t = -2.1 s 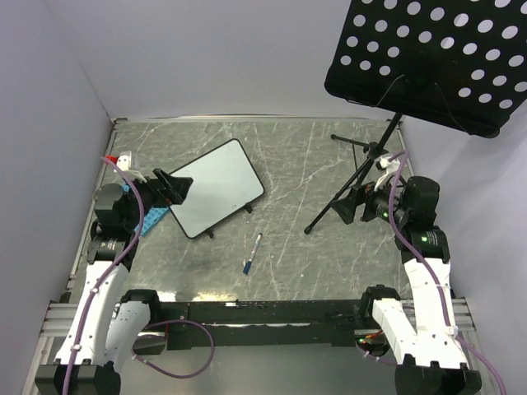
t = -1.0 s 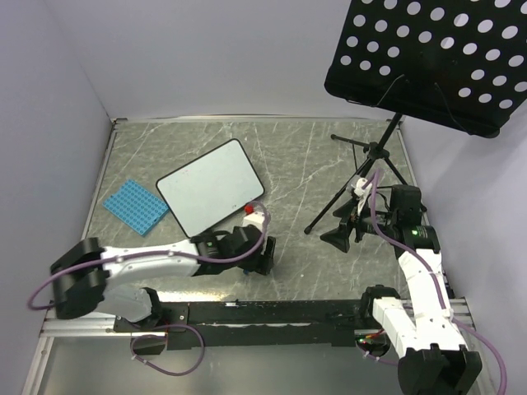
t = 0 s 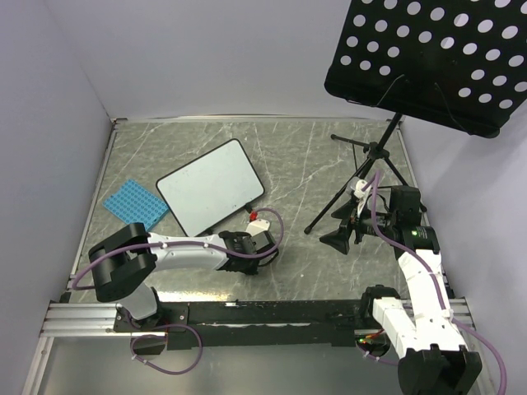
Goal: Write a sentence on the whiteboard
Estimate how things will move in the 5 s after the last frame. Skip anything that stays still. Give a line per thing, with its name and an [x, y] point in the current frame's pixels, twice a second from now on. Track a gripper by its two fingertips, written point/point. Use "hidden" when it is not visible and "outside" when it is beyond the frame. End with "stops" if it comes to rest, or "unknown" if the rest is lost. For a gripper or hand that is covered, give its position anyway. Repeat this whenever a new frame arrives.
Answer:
white marker pen: hidden hidden [274, 240] [280, 244] [282, 241] [284, 240] [286, 239] [288, 240] [289, 241] [291, 237] [293, 235]
robot's left gripper: [246, 265]/[251, 267] [252, 262]/[253, 263] [261, 256]/[262, 257] [272, 256]/[272, 256] [273, 255]/[274, 256] [265, 248]/[281, 262] [259, 247]/[275, 261] [265, 245]/[272, 258] [276, 260]/[278, 268] [280, 264]/[280, 265] [280, 252]/[280, 253]
robot's right gripper: [320, 238]/[331, 215] [317, 244]/[326, 221] [301, 247]/[307, 228] [285, 237]/[297, 232] [283, 234]/[288, 233] [283, 234]/[284, 234] [284, 228]/[284, 227] [288, 236]/[287, 235] [288, 234]/[288, 233] [290, 237]/[289, 235] [293, 243]/[288, 229]

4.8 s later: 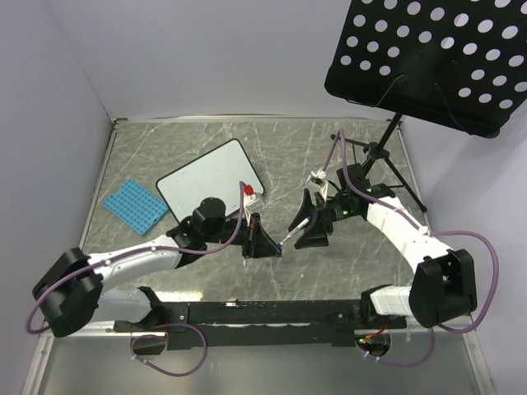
blue marker cap: [278, 247] [278, 252] [276, 250] [275, 249] [276, 250] [277, 251] [277, 250] [277, 249] [277, 248] [273, 250] [258, 253]
robot's left gripper: [281, 252]/[281, 253] [278, 258]/[278, 259] [277, 252]/[278, 253] [277, 253]/[278, 253] [278, 253]/[279, 254] [279, 254]/[279, 255] [279, 254]/[279, 254] [279, 253]/[280, 253] [280, 252]/[280, 252] [276, 250]/[277, 251] [260, 257]/[261, 258]
robot's right gripper: [294, 245]/[288, 229] [290, 238]/[286, 229] [289, 239]/[286, 232] [286, 240]/[285, 236] [286, 240]/[285, 238] [286, 240]/[286, 238] [286, 239]/[285, 238] [285, 239]/[284, 236] [284, 238]/[284, 236] [284, 234]/[284, 233] [291, 228]/[291, 228]

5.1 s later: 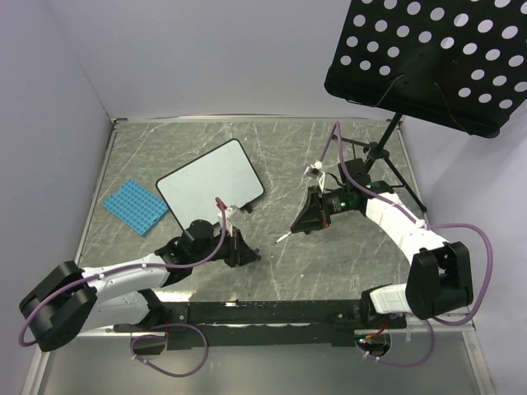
white marker pen: [291, 232] [293, 230] [290, 231] [286, 226] [271, 196] [229, 209] [208, 213] [204, 225] [214, 211] [221, 201] [247, 210]
blue marker cap: [256, 253] [254, 255] [267, 260] [277, 264] [277, 264] [277, 264] [277, 264] hidden [277, 264] stops
robot's left gripper: [259, 256]/[260, 256] [248, 249]/[255, 250] [236, 227]/[257, 230] [168, 166]/[196, 163] [119, 181]/[150, 171] [104, 190]/[135, 176] [101, 192]/[132, 177] [101, 192]/[132, 177] [101, 192]/[132, 176] [109, 189]/[139, 176] [179, 184]/[197, 193]
robot's right gripper: [291, 229]/[291, 228] [291, 228]/[292, 227] [292, 226]/[292, 225] [281, 224]/[282, 222] [268, 196]/[268, 193] [221, 212]/[221, 209] [200, 212]/[201, 209] [198, 229]/[199, 227] [206, 215]/[207, 213] [215, 202]/[216, 200] [247, 206]/[247, 204]

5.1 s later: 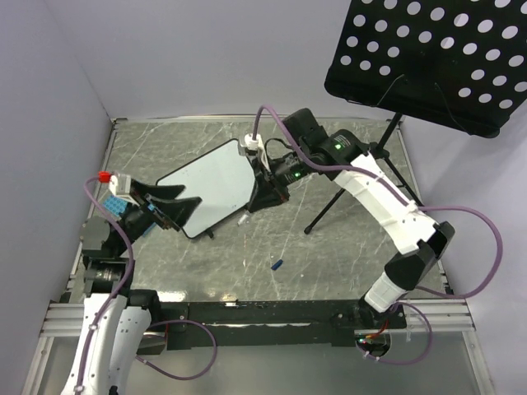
white marker pen: [249, 211] [258, 231] [258, 226] [258, 223] [262, 222] stops
robot's left gripper: [184, 186]/[199, 196] [236, 212]/[239, 229] [230, 206]/[241, 218] [207, 202]/[225, 203] [160, 195]/[181, 186] [158, 203]/[178, 195] [156, 203]/[175, 191] [145, 204]/[160, 190] [152, 209]/[167, 195] [163, 214]/[178, 201] [164, 211]/[178, 198]
robot's right gripper: [249, 210]/[249, 208] [259, 232]/[258, 230] [256, 219]/[256, 218] [257, 219]/[258, 218] [262, 220]/[262, 218] stops

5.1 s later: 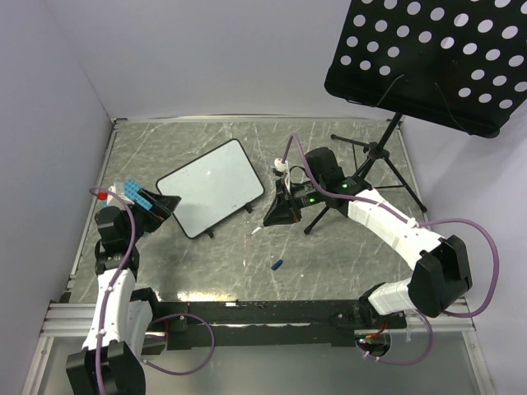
black-framed whiteboard: [212, 188] [212, 188] [212, 188] [212, 188] [212, 188] [213, 187] [211, 183] [225, 174] [240, 179] [242, 187] [241, 194]
white marker pen: [265, 225] [265, 225] [265, 225] [265, 225] [265, 225] [265, 226] [265, 226] [266, 223] [255, 209] [243, 198] [238, 196]
robot's left gripper: [164, 211]/[178, 197] [167, 208]/[181, 196] [169, 205]/[182, 195] [155, 195]/[171, 184] [167, 197]/[178, 190] [174, 193]/[176, 191] [177, 185]/[177, 185] [181, 171]/[181, 171] [210, 184]/[210, 184] [210, 190]/[210, 190] [209, 196]/[210, 196]
robot's right gripper: [264, 222]/[264, 221] [264, 222]/[264, 221] [264, 223]/[264, 221] [264, 223]/[264, 222] [264, 224]/[264, 222] [264, 224]/[264, 222] [264, 224]/[264, 222] [264, 224]/[264, 222] [256, 205]/[257, 203] [239, 192]/[240, 190] [232, 196]/[233, 193]

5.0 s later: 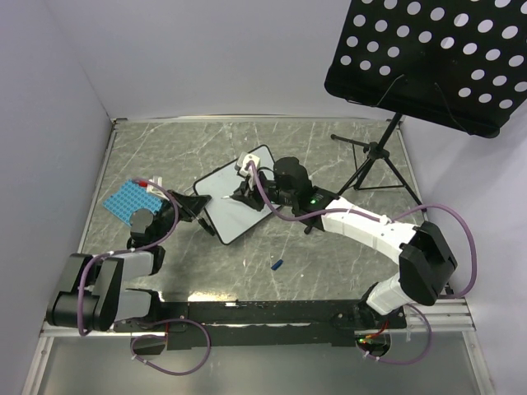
white marker pen: [238, 196] [235, 199] [234, 205] [234, 205] [236, 207] [236, 210] [235, 203] [234, 195] [235, 196] [240, 213] [234, 208]
robot's left gripper: [209, 196]/[210, 196] [211, 197]/[211, 197] [213, 208]/[213, 207] [212, 207]/[212, 207] [207, 208]/[207, 208] stops
robot's right gripper: [232, 196]/[233, 193] [228, 201]/[229, 199] [228, 204]/[229, 202] [231, 208]/[232, 206] [234, 206]/[234, 203] [229, 210]/[229, 207] [229, 209]/[229, 207] [228, 206]/[228, 204] [233, 192]/[234, 190] [233, 214]/[234, 211] [227, 208]/[228, 205]

